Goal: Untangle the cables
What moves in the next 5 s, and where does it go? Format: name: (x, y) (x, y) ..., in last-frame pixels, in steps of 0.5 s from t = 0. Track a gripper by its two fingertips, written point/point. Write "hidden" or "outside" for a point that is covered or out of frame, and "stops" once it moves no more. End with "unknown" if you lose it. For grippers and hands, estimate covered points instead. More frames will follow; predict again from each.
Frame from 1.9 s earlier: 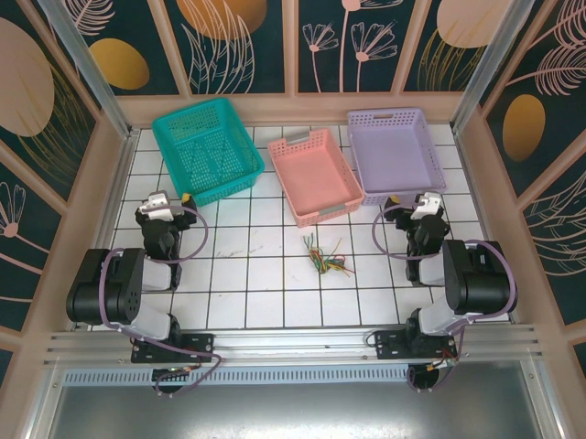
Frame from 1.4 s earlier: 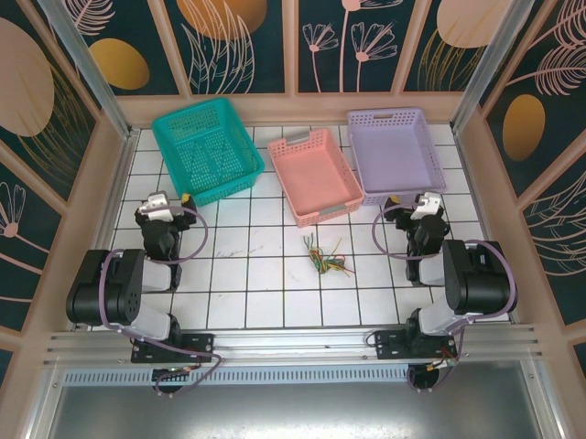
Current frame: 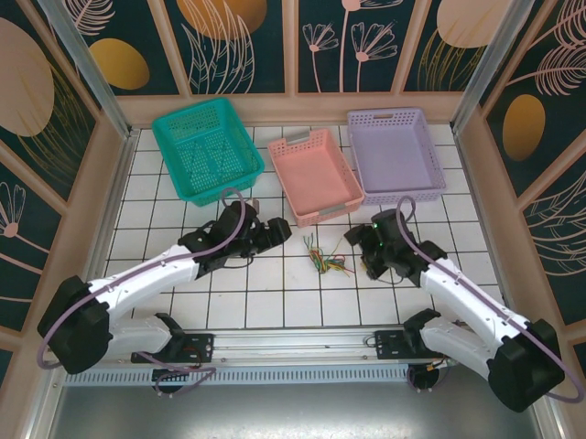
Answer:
bundle of colored cables: (326, 260) (326, 262) (326, 264) (320, 241) (311, 206) (312, 203) (318, 201) (321, 197) stops
robot's left gripper: (266, 240)/(287, 230) (274, 248)/(295, 237) (277, 246)/(297, 236) (286, 230)/(306, 211) (293, 218)/(299, 186) (302, 218)/(304, 198) (304, 202)/(305, 199) (298, 208)/(301, 207) (296, 190)/(299, 189) (296, 195)/(299, 195) (297, 197)/(300, 197)
robot's right gripper: (348, 239)/(361, 261) (329, 254)/(336, 279) (333, 260)/(336, 269) (329, 217)/(330, 218) (320, 192)/(322, 194) (314, 187)/(315, 189) (326, 188)/(327, 190) (320, 197)/(321, 205) (347, 182)/(366, 176) (307, 225)/(321, 196) (329, 199)/(356, 173)

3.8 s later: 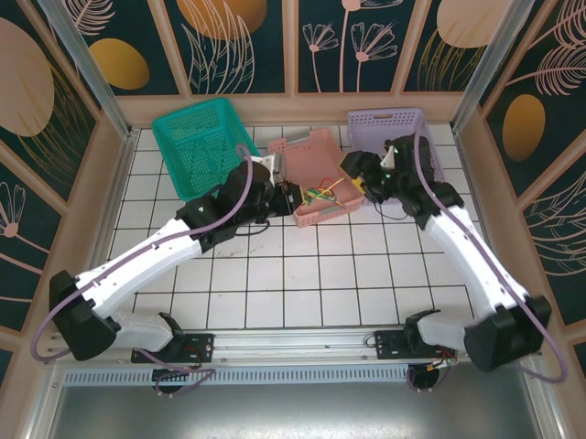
bundle of colored cables: (321, 195) (321, 195) (321, 195) (320, 196) (323, 200) (317, 193) (304, 192) (305, 183) (310, 174) (310, 176) (309, 163)
robot's left gripper: (297, 193)/(300, 192) (294, 198)/(298, 198) (297, 196)/(300, 196) (299, 189)/(302, 189) (304, 194)/(307, 194) (308, 178)/(311, 178) (294, 190)/(297, 192) (276, 160)/(298, 143) (289, 189)/(304, 158) (298, 179)/(306, 161) (294, 164)/(295, 161)
robot's right gripper: (341, 165)/(353, 180) (315, 215)/(336, 187) (310, 216)/(325, 189) (332, 211)/(361, 184) (315, 212)/(331, 187) (320, 196)/(322, 193) (296, 227)/(296, 227) (332, 181)/(335, 179) (336, 166)/(339, 164) (325, 170)/(328, 167) (318, 163)/(321, 160)

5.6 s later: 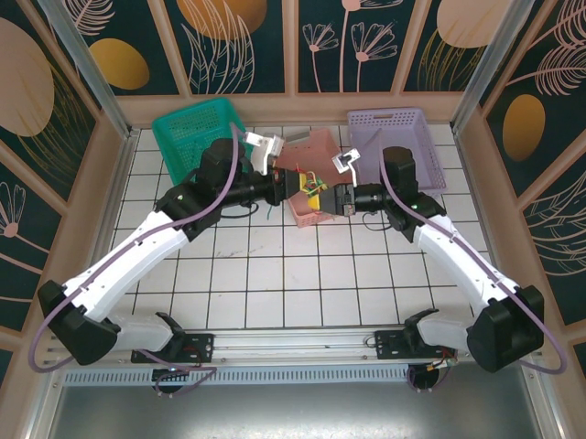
bundle of colored cables: (308, 186) (307, 168) (297, 166) (292, 177) (294, 188) (299, 187) (291, 184) (289, 184) (291, 184) (295, 187) (309, 194)
robot's left gripper: (299, 175)/(302, 176) (276, 161)/(293, 152) (283, 182)/(292, 151) (287, 189)/(294, 158) (286, 180)/(288, 175) (293, 170)/(295, 166) (277, 162)/(281, 159) (279, 164)/(282, 161) (281, 162)/(285, 159) (285, 165)/(289, 163) (308, 182)/(311, 180)
robot's right gripper: (309, 202)/(310, 202) (313, 188)/(315, 186) (315, 172)/(318, 169) (303, 186)/(306, 184) (301, 195)/(304, 192) (299, 200)/(301, 199) (308, 193)/(320, 185) (307, 188)/(315, 185) (303, 208)/(305, 207) (307, 198)/(307, 198) (316, 172)/(316, 172)

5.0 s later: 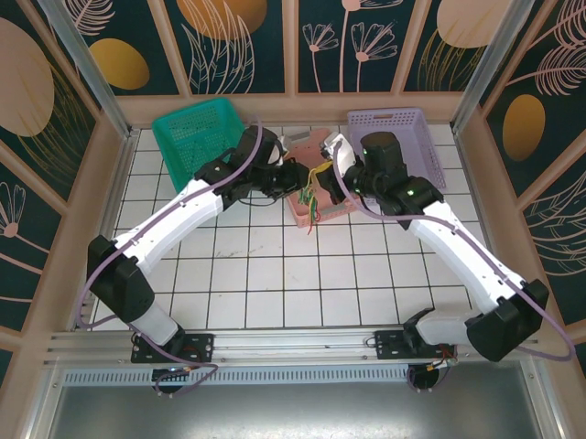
bundle of colored cables: (309, 194) (308, 194) (305, 188) (305, 182) (305, 180) (310, 185) (315, 189) (314, 191) (311, 192) (304, 189) (294, 181)
robot's left gripper: (307, 182)/(311, 180) (301, 183)/(305, 180) (297, 171)/(300, 167) (300, 167)/(303, 163) (295, 164)/(298, 161) (286, 142)/(298, 134) (297, 158)/(316, 168) (294, 165)/(309, 181) (297, 165)/(307, 175) (290, 156)/(291, 157) (271, 177)/(272, 176)
robot's right gripper: (316, 172)/(317, 172) (335, 159)/(353, 150) (322, 204)/(337, 197) (301, 196)/(313, 191) (303, 186)/(304, 186) (315, 184)/(316, 184) (312, 188)/(313, 188) (311, 193)/(312, 193) (309, 195)/(310, 195) (309, 189)/(310, 189) (303, 198)/(304, 198)

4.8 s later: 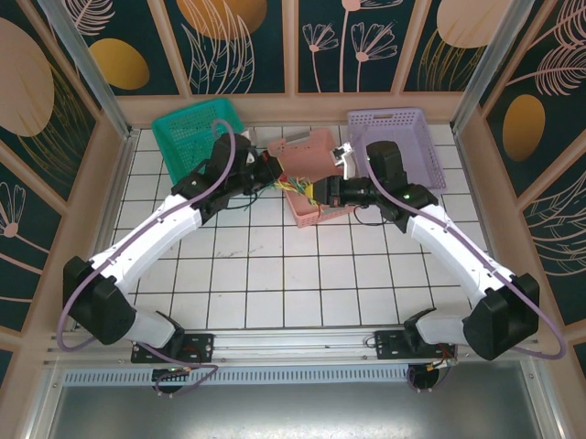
bundle of colored cables: (297, 187) (291, 174) (284, 168) (278, 186) (274, 191) (273, 184) (277, 178) (283, 152) (278, 155) (277, 161) (280, 164)
robot's left gripper: (278, 166)/(278, 166) (261, 175)/(265, 163) (268, 190)/(271, 160) (271, 195)/(270, 166) (271, 187)/(271, 169) (270, 168)/(272, 152) (275, 152)/(284, 144) (261, 155)/(272, 133) (277, 174)/(288, 156) (268, 170)/(279, 155) (279, 162)/(280, 161)
robot's right gripper: (308, 191)/(309, 191) (303, 202)/(304, 202) (298, 178)/(299, 177) (281, 197)/(282, 196) (283, 201)/(285, 200) (284, 189)/(285, 188) (284, 188)/(285, 188) (295, 164)/(296, 165) (287, 162)/(288, 163) (286, 170)/(287, 171) (286, 174)/(287, 175)

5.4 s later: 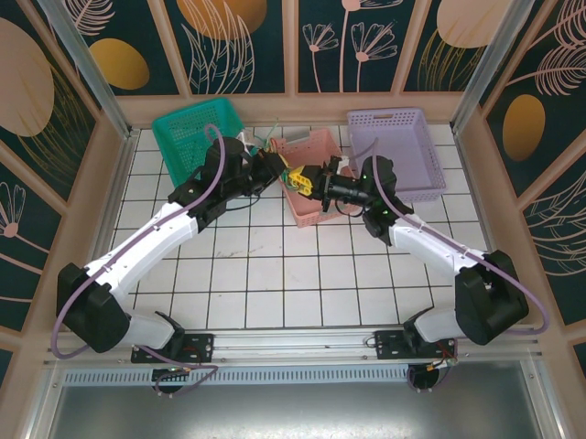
robot's left gripper: (281, 163)/(283, 161) (278, 157)/(279, 156) (280, 167)/(282, 166) (279, 165)/(281, 163) (277, 160)/(279, 159) (277, 168)/(279, 167) (270, 151)/(272, 150) (276, 156)/(278, 155) (276, 161)/(278, 160) (284, 180)/(285, 178) (278, 171)/(279, 170)
robot's right gripper: (291, 175)/(291, 177) (305, 144)/(315, 152) (285, 209)/(300, 179) (286, 183)/(288, 179) (301, 173)/(301, 173) (311, 198)/(311, 199) (316, 152)/(335, 156) (282, 170)/(295, 164) (291, 174)/(292, 174) (299, 193)/(299, 194) (304, 171)/(313, 175)

